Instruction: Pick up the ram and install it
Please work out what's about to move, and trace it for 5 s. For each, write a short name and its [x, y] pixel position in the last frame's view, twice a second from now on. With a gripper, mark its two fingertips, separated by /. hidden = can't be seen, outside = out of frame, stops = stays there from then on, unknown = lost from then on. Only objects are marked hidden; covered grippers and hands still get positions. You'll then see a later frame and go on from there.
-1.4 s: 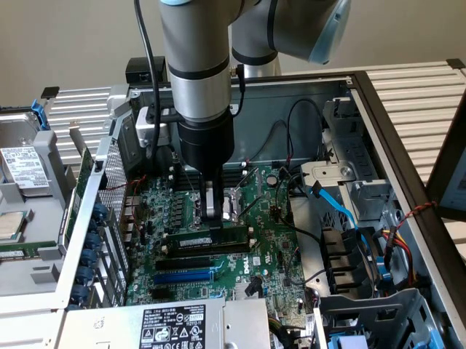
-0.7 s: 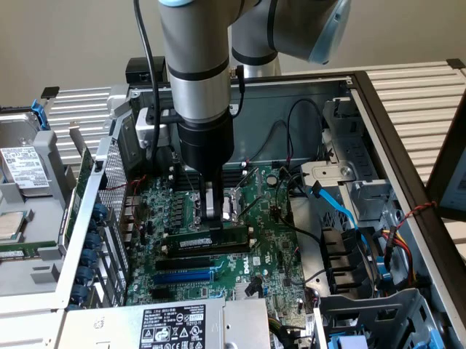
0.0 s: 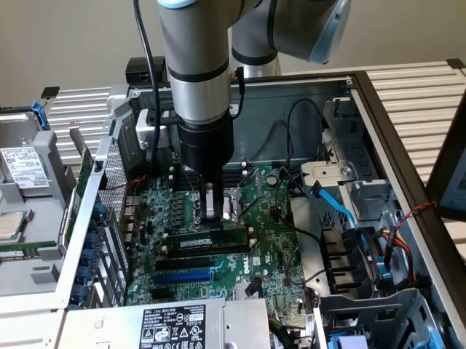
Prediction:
black robot gripper: [216, 243]/[216, 239] [216, 244]/[215, 239] [215, 243]/[214, 237] [212, 239]/[212, 234] [209, 235]/[209, 231] stops

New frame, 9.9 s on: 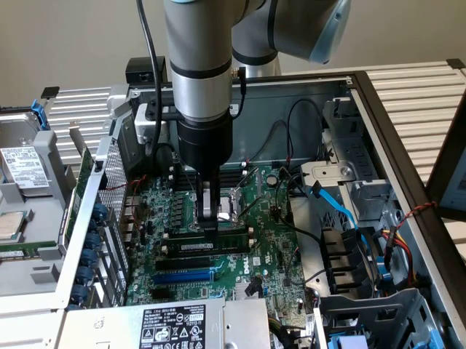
black robot gripper: [210, 240]/[210, 237] [210, 240]/[210, 237] [210, 239]/[210, 236] [210, 235]/[210, 233] [210, 232]/[210, 229] [210, 229]/[210, 226] [209, 225]/[209, 222] stops

